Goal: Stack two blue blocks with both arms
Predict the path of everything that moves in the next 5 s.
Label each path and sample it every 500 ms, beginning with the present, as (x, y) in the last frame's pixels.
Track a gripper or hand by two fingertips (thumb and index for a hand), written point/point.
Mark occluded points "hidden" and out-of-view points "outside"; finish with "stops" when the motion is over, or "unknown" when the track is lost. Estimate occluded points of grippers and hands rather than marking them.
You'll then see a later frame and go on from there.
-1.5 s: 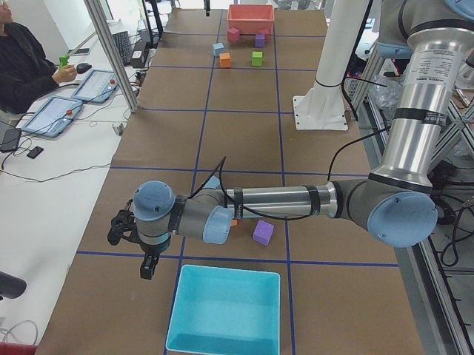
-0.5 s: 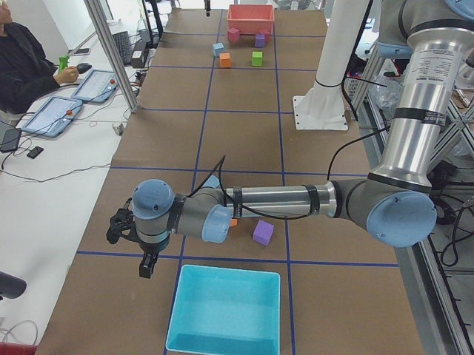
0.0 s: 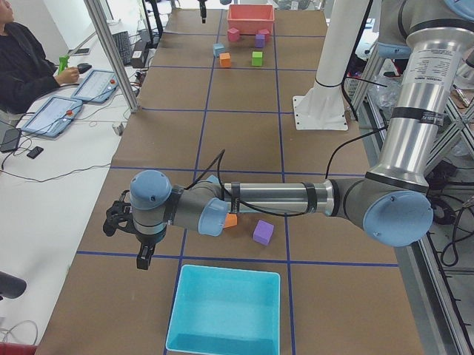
light blue block: (218, 50) (218, 50) (218, 50) (218, 50) (218, 50) (217, 48) (212, 44) (207, 39) (207, 39) (211, 45) (218, 56)
person's hand: (76, 69)/(79, 72) (72, 66)/(77, 72) (68, 64)/(74, 72) stops
robot's left gripper: (146, 263)/(156, 235) (146, 262)/(155, 234) (146, 262)/(156, 234) (147, 262)/(156, 234) (147, 262)/(156, 234) (146, 262)/(155, 234) (146, 262)/(156, 234) (148, 253)/(157, 227) (158, 219)/(165, 197) (175, 180)/(185, 162) (194, 170)/(206, 156)
robot's right gripper: (204, 22)/(203, 16) (207, 38)/(204, 32) (214, 45)/(210, 39) (217, 49)/(214, 43) (219, 51)/(215, 45) (220, 52)/(216, 46) (218, 52)/(215, 48) (209, 41)/(207, 38) (204, 36)/(203, 33) (211, 47)/(210, 43) (219, 57)/(217, 53)

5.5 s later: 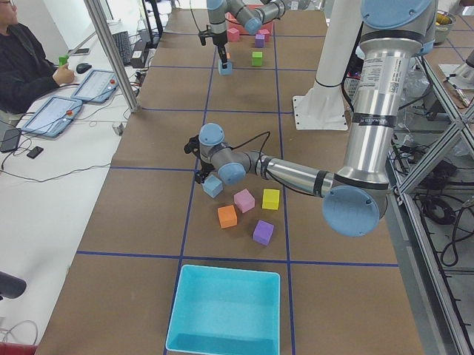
light blue block: (225, 67) (231, 79) (233, 87) (233, 94) (233, 100) (233, 104) stops
robot's left gripper: (202, 181)/(216, 168) (204, 183)/(218, 170) (202, 181)/(216, 168) (203, 186)/(217, 173) (204, 186)/(217, 173) (204, 186)/(217, 174) (204, 186)/(217, 174) (204, 187)/(217, 174) (204, 188)/(217, 175) (203, 190)/(217, 177) (205, 192)/(216, 181)
robot's right gripper: (225, 68)/(223, 64) (230, 83)/(229, 78) (232, 89)/(231, 84) (234, 95)/(233, 90) (234, 103)/(234, 97) (232, 107)/(232, 101) (232, 108)/(232, 103) (228, 104)/(229, 95) (223, 85)/(223, 76) (216, 69)/(216, 61) (209, 53)/(208, 45)

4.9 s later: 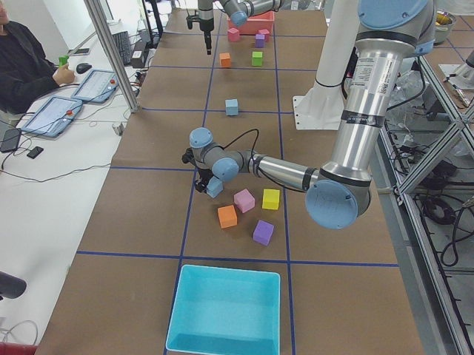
light blue block: (213, 186) (211, 163) (210, 140) (212, 121) (219, 111) (227, 102) (232, 98) stops
robot's left gripper: (205, 192)/(217, 181) (205, 186)/(214, 177) (201, 150)/(209, 141) (213, 117)/(219, 108) (226, 104)/(231, 96) (226, 100)/(231, 93) (227, 101)/(231, 94) (229, 102)/(233, 95) (229, 102)/(233, 94) (225, 99)/(232, 87) (194, 101)/(202, 87)
robot's right gripper: (210, 55)/(208, 47) (206, 42)/(204, 34) (205, 35)/(203, 27) (206, 24)/(203, 15) (208, 12)/(205, 5) (211, 10)/(209, 2) stops

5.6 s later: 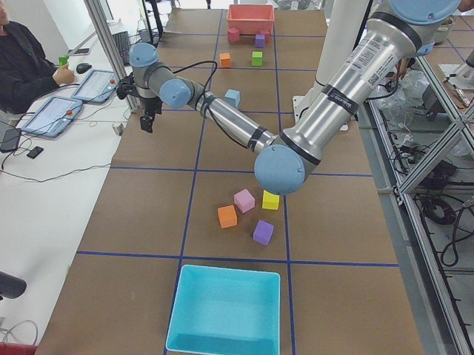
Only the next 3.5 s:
robot's left gripper: (146, 137)/(155, 120) (136, 184)/(146, 162) (150, 216)/(159, 191) (153, 228)/(160, 202) (149, 245)/(157, 219) (148, 250)/(155, 223) stops

